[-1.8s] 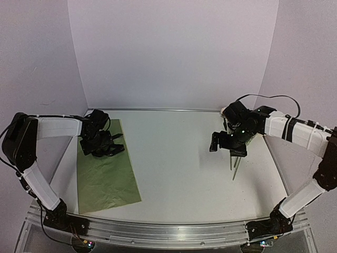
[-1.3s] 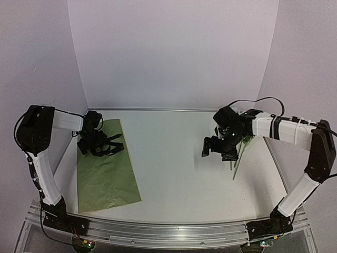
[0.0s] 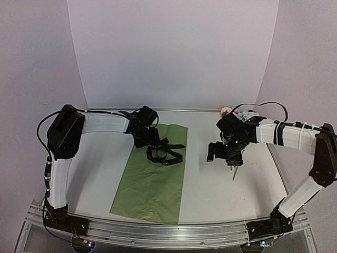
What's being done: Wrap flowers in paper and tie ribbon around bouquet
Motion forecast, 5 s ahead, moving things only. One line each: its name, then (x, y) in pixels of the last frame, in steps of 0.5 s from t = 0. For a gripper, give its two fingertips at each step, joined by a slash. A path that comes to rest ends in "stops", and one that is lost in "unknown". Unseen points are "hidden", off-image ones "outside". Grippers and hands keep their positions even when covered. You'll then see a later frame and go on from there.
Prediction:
black ribbon: (163, 151) (156, 143) (150, 135) (144, 126) (113, 123) (91, 124) (96, 135) stops
left gripper: (146, 147)/(151, 145) (139, 132)/(143, 131) (131, 118)/(135, 116) (123, 103)/(126, 101) (105, 100)/(108, 99) (93, 103)/(97, 101) (103, 123)/(112, 119) (119, 148)/(130, 144) (121, 172)/(131, 169) (128, 178)/(136, 176) (127, 173)/(138, 170)
right gripper: (207, 161)/(227, 164) (210, 160)/(230, 163) (213, 159)/(233, 162) (216, 158)/(236, 161) (214, 157)/(234, 160) (212, 156)/(231, 159) (209, 160)/(229, 163) (202, 169)/(220, 174) (187, 177)/(202, 183) (183, 178)/(198, 185) (183, 176)/(197, 184)

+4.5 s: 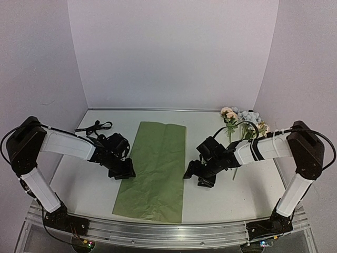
green and tan wrapping paper: (154, 176) (155, 174) (156, 174) (163, 172) (167, 172) (174, 171) (184, 171) (194, 173) (195, 173) (189, 170) (185, 168)
left gripper: (128, 178)/(136, 176) (127, 173)/(138, 170) (123, 183)/(136, 181) (131, 182)/(142, 180) (133, 182)/(143, 179) (137, 181)/(145, 178) (138, 173)/(147, 169) (136, 150)/(145, 142) (143, 125)/(150, 114) (146, 121)/(151, 113) (141, 121)/(142, 119)
right gripper: (183, 178)/(198, 185) (183, 176)/(197, 184) (178, 180)/(192, 191) (178, 179)/(189, 189) (178, 178)/(188, 186) (183, 172)/(189, 177) (186, 163)/(189, 165) (178, 156)/(181, 157) (173, 159)/(177, 158) (173, 160)/(176, 159) (177, 161)/(188, 156)

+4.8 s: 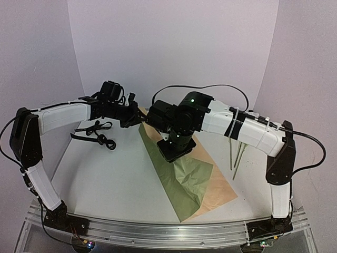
green and tan wrapping paper: (187, 169) (180, 168) (158, 177) (156, 177) (157, 177) (163, 178) (165, 176) (165, 169) (165, 165) stops
black ribbon: (96, 135) (96, 135) (94, 139) stops
left gripper: (144, 120)/(146, 117) (133, 126)/(135, 124) (121, 150)/(123, 148) (119, 149)/(121, 147) (118, 148)/(119, 146) (116, 148)/(118, 146) (118, 144)/(120, 142) (121, 137)/(123, 135) (123, 134)/(125, 132) stops
right gripper: (171, 162)/(177, 159) (188, 160)/(207, 152) (190, 172)/(206, 165) (184, 176)/(200, 171) (184, 179)/(199, 176) (206, 177)/(214, 176) (216, 179)/(221, 179) (217, 183)/(221, 183) (218, 185)/(225, 186) (219, 186)/(231, 187) (214, 191)/(227, 192)

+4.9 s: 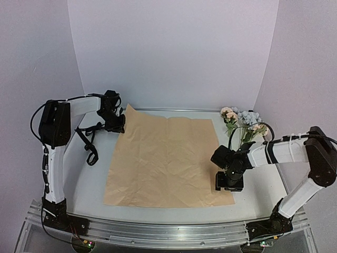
green and tan wrapping paper: (166, 164) (160, 159) (163, 159) (164, 160) (162, 161) (164, 161) (166, 160) (168, 161) stops
left gripper: (123, 133)/(125, 131) (128, 123)/(130, 122) (138, 117)/(140, 115) (136, 114)/(144, 109) (104, 131)/(114, 117) (100, 180)/(109, 164) (108, 176)/(111, 168) (108, 171)/(112, 165) (107, 164)/(115, 158) (118, 154)/(128, 147) (134, 152)/(146, 146)
right gripper: (217, 190)/(231, 191) (195, 197)/(204, 197) (174, 173)/(191, 175) (196, 178)/(209, 178) (193, 191)/(204, 191) (190, 191)/(200, 193) (190, 192)/(200, 194) (199, 181)/(214, 183) (215, 165)/(232, 168) (224, 152)/(241, 157) (228, 145)/(244, 151)

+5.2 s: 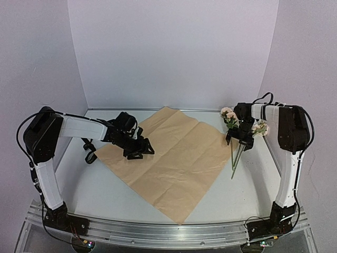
bunch of peach and blue flowers: (243, 128) (244, 129) (245, 129) (245, 119) (198, 109) (175, 116) (173, 119) (174, 120) stops
left gripper: (143, 158)/(154, 153) (142, 160)/(153, 156) (141, 163)/(152, 160) (140, 164)/(151, 162) (140, 165)/(151, 162) (139, 166)/(151, 163) (137, 166)/(149, 164) (135, 167)/(147, 164) (132, 168)/(144, 164) (130, 177)/(143, 174) (129, 176)/(141, 172)
right gripper: (228, 145)/(244, 151) (231, 148)/(241, 152) (234, 152)/(238, 153) (235, 142)/(237, 143) (194, 135)/(197, 136) (172, 140)/(177, 141) (178, 155)/(186, 158) (188, 172)/(199, 177) (197, 189)/(212, 196) (188, 204)/(201, 214) (183, 207)/(191, 214)

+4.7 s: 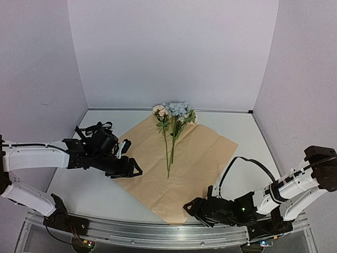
green and tan wrapping paper: (167, 161) (167, 161) (165, 155) (163, 151) (163, 149) stops
left gripper: (130, 177)/(142, 173) (129, 176)/(141, 172) (130, 168)/(141, 163) (133, 155)/(144, 149) (145, 159)/(153, 157) (145, 165)/(153, 163) (145, 167)/(153, 166) (146, 166)/(154, 165) (147, 164)/(155, 163) (147, 161)/(155, 161) (152, 170)/(159, 169)
right gripper: (184, 207)/(197, 218) (182, 206)/(187, 212) (175, 178)/(178, 181) (176, 146)/(179, 149) (177, 137)/(179, 140) (177, 140)/(179, 143) (178, 147)/(181, 151) (179, 158)/(184, 163) (183, 165)/(188, 170) (189, 167)/(193, 172) (189, 167)/(193, 171)

